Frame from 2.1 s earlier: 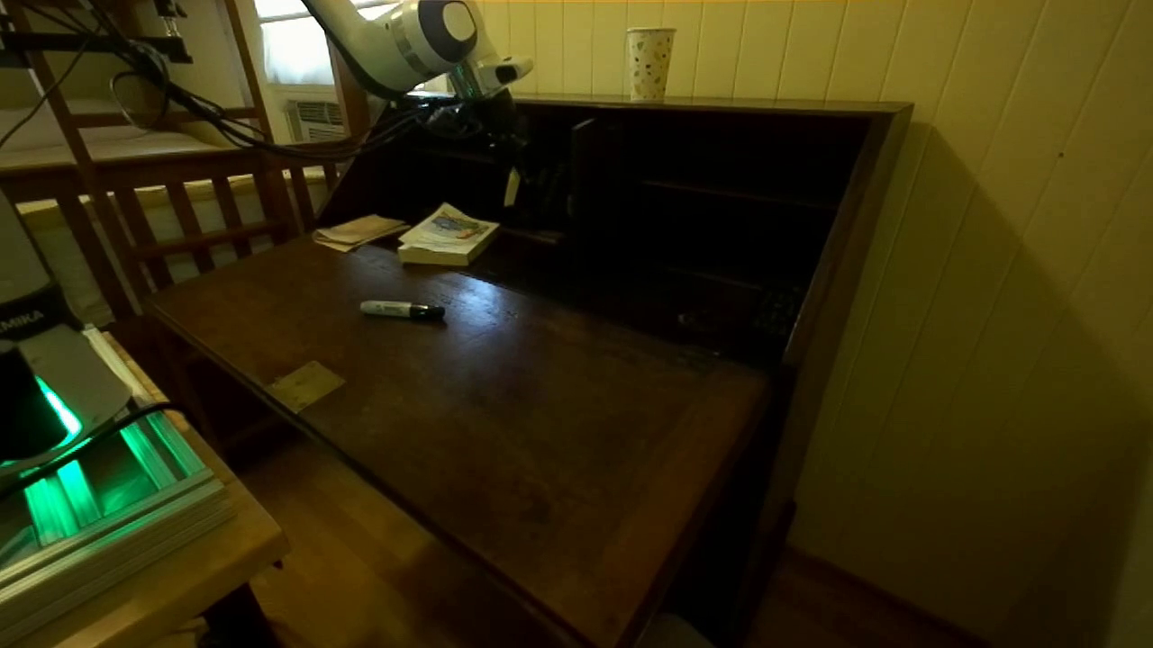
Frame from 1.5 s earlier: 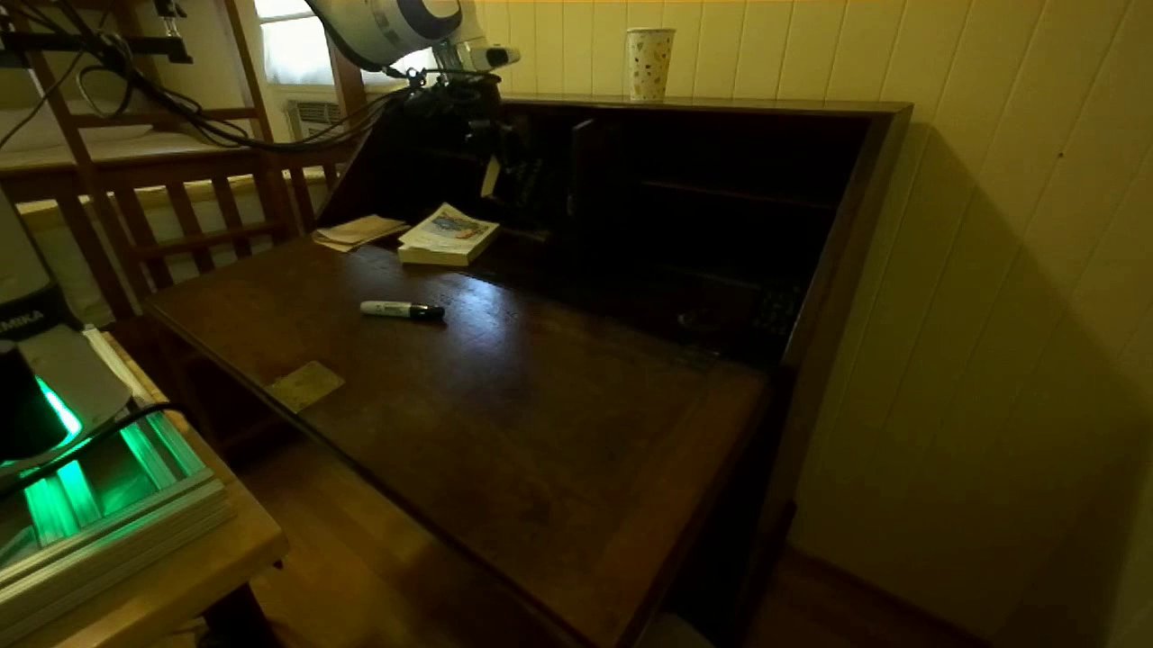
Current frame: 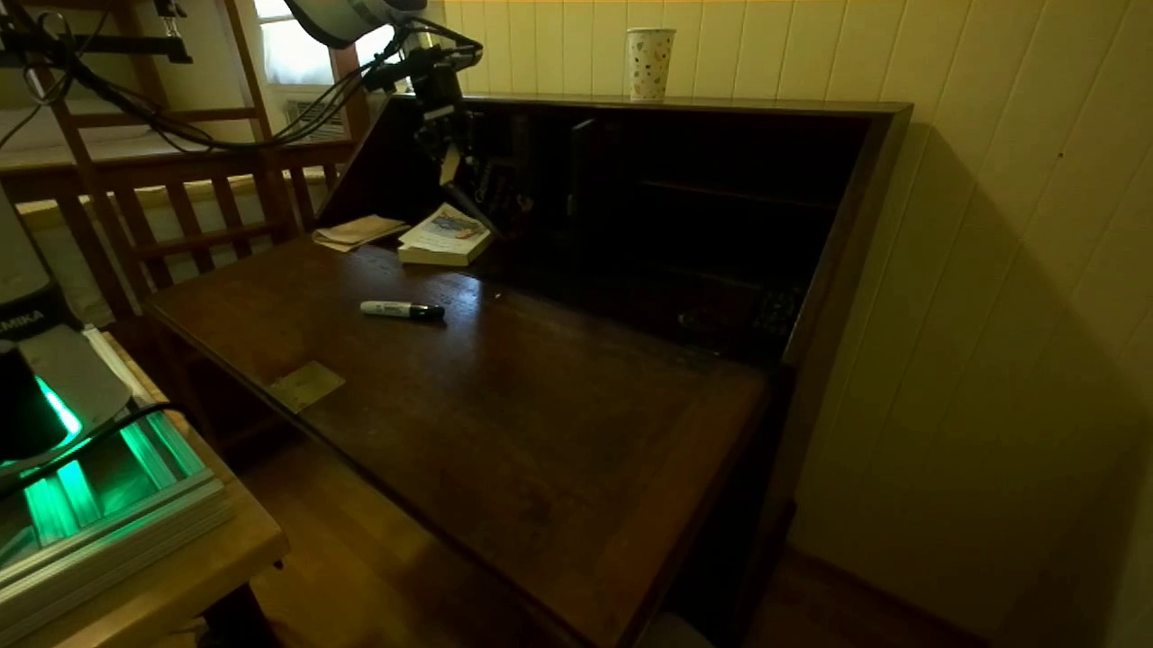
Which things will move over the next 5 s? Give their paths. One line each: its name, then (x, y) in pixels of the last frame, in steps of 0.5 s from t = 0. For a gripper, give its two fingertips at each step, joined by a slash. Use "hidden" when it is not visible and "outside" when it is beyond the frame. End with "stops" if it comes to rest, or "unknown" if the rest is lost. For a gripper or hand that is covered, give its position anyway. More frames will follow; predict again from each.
dark-covered paperback book: (488, 191) (482, 192) (470, 197) (462, 201) (459, 205) (459, 207) (458, 204) (455, 198) (448, 195) (442, 197) (443, 209)
gripper: (473, 179)/(460, 183) (464, 178)/(451, 184) (450, 182)/(437, 189) (441, 187)/(430, 195) (433, 194)/(424, 203) (431, 196)/(424, 205) (430, 196)/(424, 205) (428, 188)/(423, 197) (421, 183)/(417, 193) (413, 181)/(409, 192) (405, 181)/(401, 192)

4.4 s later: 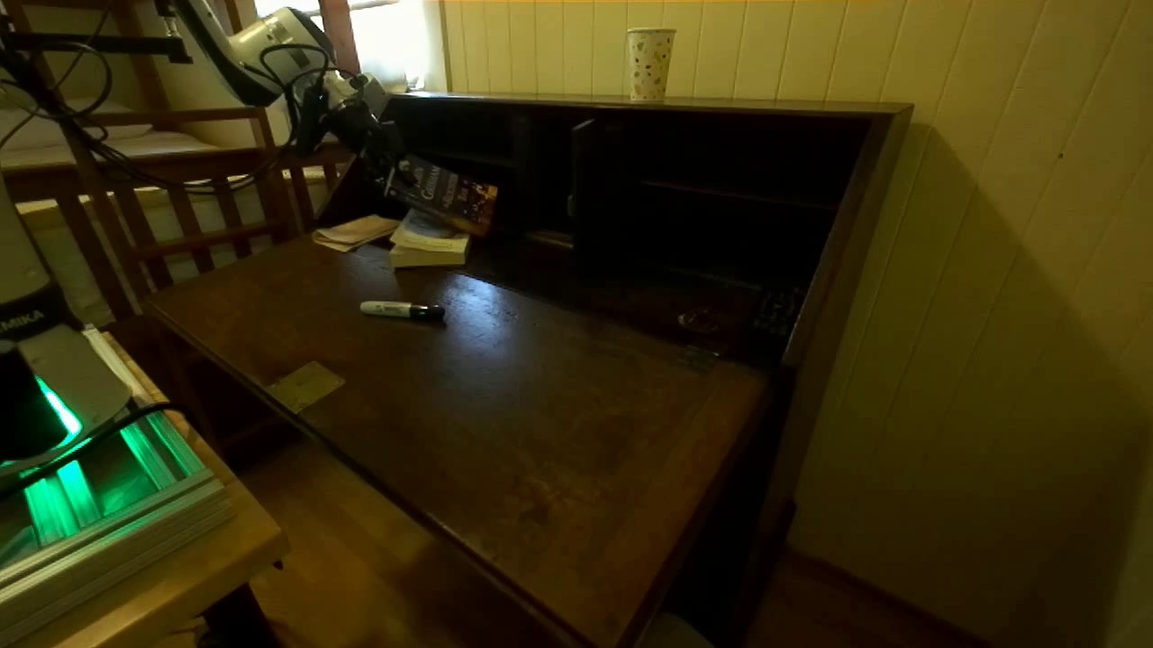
dark-covered paperback book: (441, 194) (443, 206) (445, 218) stops
gripper: (414, 181)/(410, 192) (406, 181)/(401, 192) (402, 176)/(395, 196) (400, 165)/(386, 198) (397, 156)/(379, 181) (421, 149)/(397, 160) (452, 162)/(429, 164) (465, 187)/(444, 181) (467, 199)/(454, 192) (488, 181)/(475, 175) (512, 131)/(494, 127)

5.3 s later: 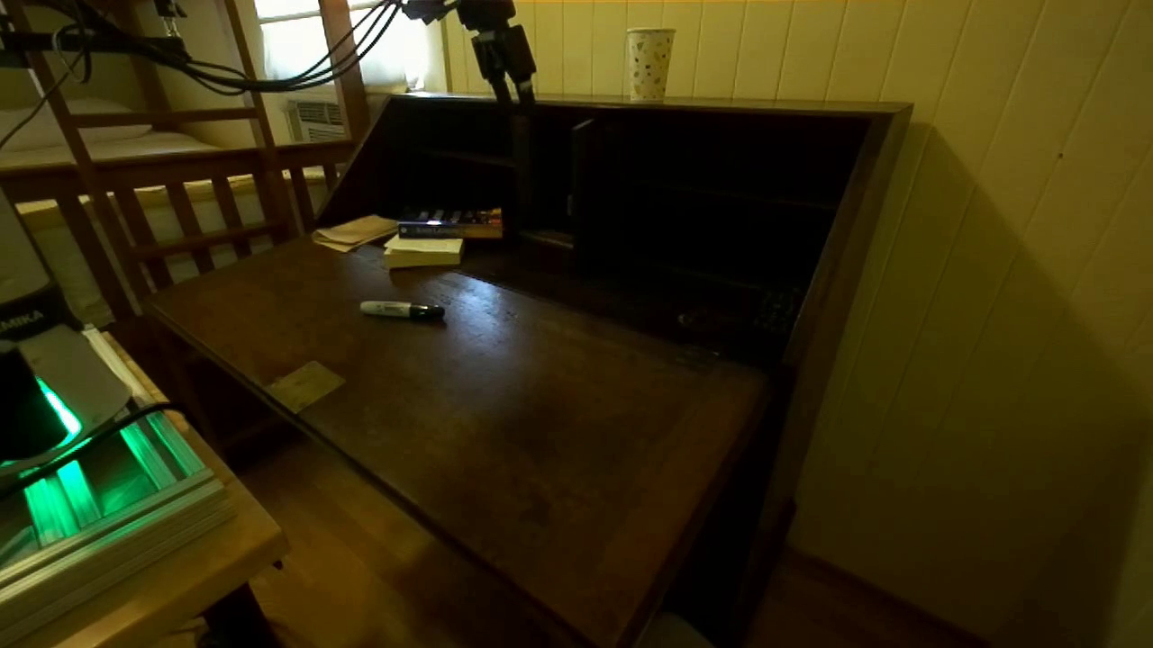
small dark wooden door: (589, 193) (589, 193) (589, 193) (588, 193) (571, 193) (558, 188) stops
gripper: (530, 109)/(508, 107) (561, 96)/(528, 100) (584, 99)/(542, 103) (583, 130)/(539, 124) (564, 137)/(520, 125) (547, 148)/(504, 134) (532, 143)/(491, 127) (546, 139)/(506, 128) (544, 143)/(506, 132) (541, 125)/(504, 122) (523, 109)/(488, 108)

